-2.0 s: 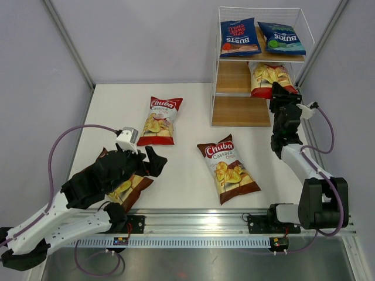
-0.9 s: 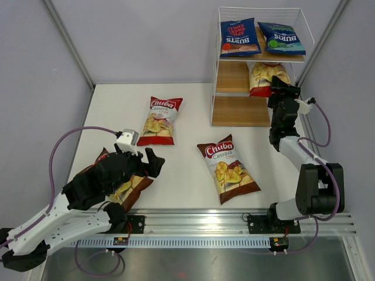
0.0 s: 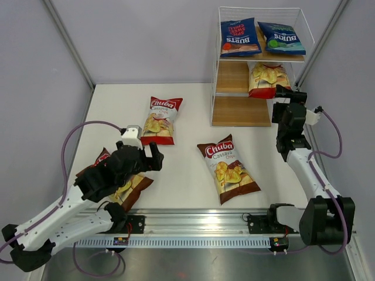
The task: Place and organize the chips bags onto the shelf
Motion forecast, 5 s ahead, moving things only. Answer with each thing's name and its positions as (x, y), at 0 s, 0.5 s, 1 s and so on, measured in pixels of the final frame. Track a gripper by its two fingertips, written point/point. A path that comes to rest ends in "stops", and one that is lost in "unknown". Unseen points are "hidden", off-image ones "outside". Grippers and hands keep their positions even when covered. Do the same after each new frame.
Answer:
red Chuba chips bag: (161, 121) (161, 121) (161, 121) (161, 122) (161, 120) (161, 119) (161, 118) (157, 118) (164, 123) (170, 127) (176, 129)
robot's left gripper: (141, 154)/(162, 155) (136, 133)/(154, 126) (138, 114)/(150, 107) (149, 128)/(156, 119) (156, 129)/(161, 122) (161, 123)/(163, 120) (158, 123)/(158, 119) (154, 127)/(153, 125) (162, 134)/(161, 132) (166, 137)/(165, 136) (176, 141)/(175, 140)
robot's right gripper: (279, 86)/(277, 104) (268, 103)/(278, 118) (243, 141)/(253, 146) (237, 148)/(243, 150) (237, 146)/(243, 148) (237, 147)/(241, 149) (220, 150)/(223, 154) (208, 148)/(211, 152) (191, 154)/(191, 150) (185, 152)/(189, 150) (185, 152)/(189, 148)

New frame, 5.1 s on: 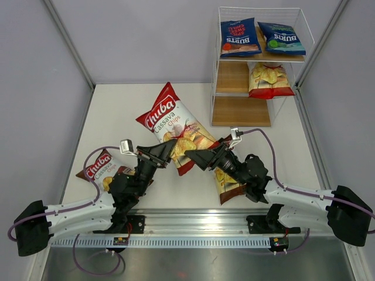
red Chuba chips bag: (178, 129) (187, 131) (205, 131) (242, 130) (247, 121) (249, 108) (242, 99) (240, 89) (238, 81) (238, 79) (241, 79)
robot's left gripper: (177, 140)/(175, 139) (180, 145)/(177, 143) (165, 149)/(169, 144) (150, 158)/(163, 154) (148, 158)/(166, 157) (152, 160)/(169, 160) (150, 163)/(166, 163) (150, 166)/(166, 166) stops
robot's right gripper: (186, 151)/(189, 147) (192, 153)/(194, 149) (207, 152)/(209, 150) (243, 148)/(245, 149) (242, 137)/(246, 138) (246, 119)/(250, 123) (237, 111)/(241, 115) (239, 95)/(241, 100) (236, 88)/(236, 94) (237, 86)/(236, 93) (241, 87)/(240, 93)

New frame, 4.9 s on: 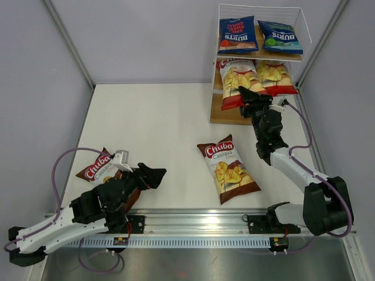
red Chuba chips bag: (241, 80) (241, 77) (243, 75) (243, 74) (241, 72) (243, 72) (244, 74) (242, 72) (240, 68) (238, 68) (235, 68)
robot's right gripper: (241, 87)/(240, 94) (241, 84)/(240, 90) (243, 82)/(242, 87) (243, 80)/(242, 85) (240, 78)/(239, 83) (242, 78)/(241, 82) (243, 83)/(242, 87) (244, 80)/(243, 83) (239, 75)/(240, 79) (236, 67)/(237, 71) (230, 74)/(230, 78)

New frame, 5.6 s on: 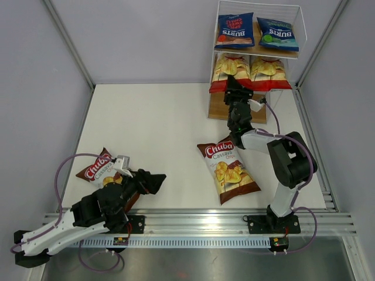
brown Chuba chips bag: (228, 169) (228, 169) (228, 169) (228, 169) (228, 169) (225, 168) (207, 165) (199, 151) (204, 146) (213, 144) (221, 144)
robot's left gripper: (150, 172)/(164, 174) (151, 174)/(166, 176) (162, 174)/(179, 172) (193, 166)/(208, 162) (209, 166)/(222, 161) (217, 163)/(223, 160) (199, 163)/(203, 161) (185, 147)/(186, 145) (195, 144)/(197, 142) (207, 144)/(208, 143) (211, 141)/(217, 140)
robot's right gripper: (230, 76)/(229, 82) (233, 83)/(230, 96) (241, 101)/(243, 116) (241, 147)/(255, 151) (242, 172)/(254, 170) (242, 173)/(253, 171) (234, 172)/(244, 174) (223, 169)/(227, 173) (221, 168)/(221, 167) (223, 164)/(226, 166) (229, 164)/(229, 163)

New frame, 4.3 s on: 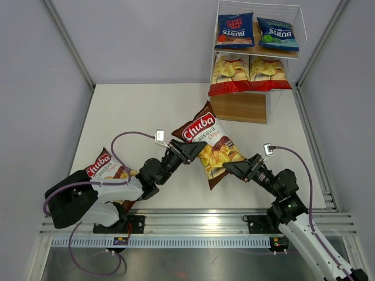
brown Chuba chips bag: (211, 145) (218, 143) (227, 145) (229, 137) (243, 119) (251, 107) (249, 109) (251, 111) stops
robot's left gripper: (204, 143)/(206, 142) (212, 141)/(214, 140) (198, 148)/(208, 144) (179, 162)/(191, 158) (169, 171)/(181, 170) (165, 174)/(178, 174) (164, 175)/(177, 176) (164, 176)/(177, 177) (165, 178)/(178, 178) (164, 179)/(177, 179) (161, 179)/(176, 178)
robot's right gripper: (223, 164)/(226, 165) (226, 163)/(227, 163) (230, 161)/(232, 162) (228, 154)/(231, 157) (239, 128)/(241, 132) (251, 113)/(253, 117) (248, 120)/(248, 125) (251, 120)/(251, 124) (254, 120)/(253, 127) (259, 121)/(256, 134) (260, 128)/(256, 138)

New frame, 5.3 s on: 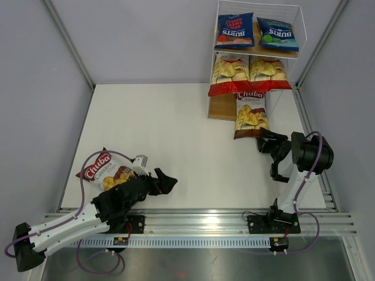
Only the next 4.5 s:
brown Chuba chips bag: (115, 179) (115, 179) (115, 179) (115, 179) (115, 179) (115, 179) (115, 179) (115, 179) (124, 172) (137, 163)
robot's left gripper: (161, 179)/(176, 179) (157, 175)/(172, 173) (155, 174)/(170, 172) (154, 175)/(169, 174) (157, 176)/(173, 176) (155, 174)/(171, 174) (120, 165)/(137, 153) (99, 183)/(110, 163) (116, 183)/(124, 165) (144, 174)/(152, 158)
robot's right gripper: (262, 127)/(258, 135) (262, 122)/(258, 128) (261, 126)/(260, 128) (266, 128)/(266, 128) (262, 127)/(262, 127) (265, 119)/(255, 131) (258, 130)/(251, 144) (244, 116)/(249, 127) (230, 134)/(239, 140) (229, 135)/(238, 141)

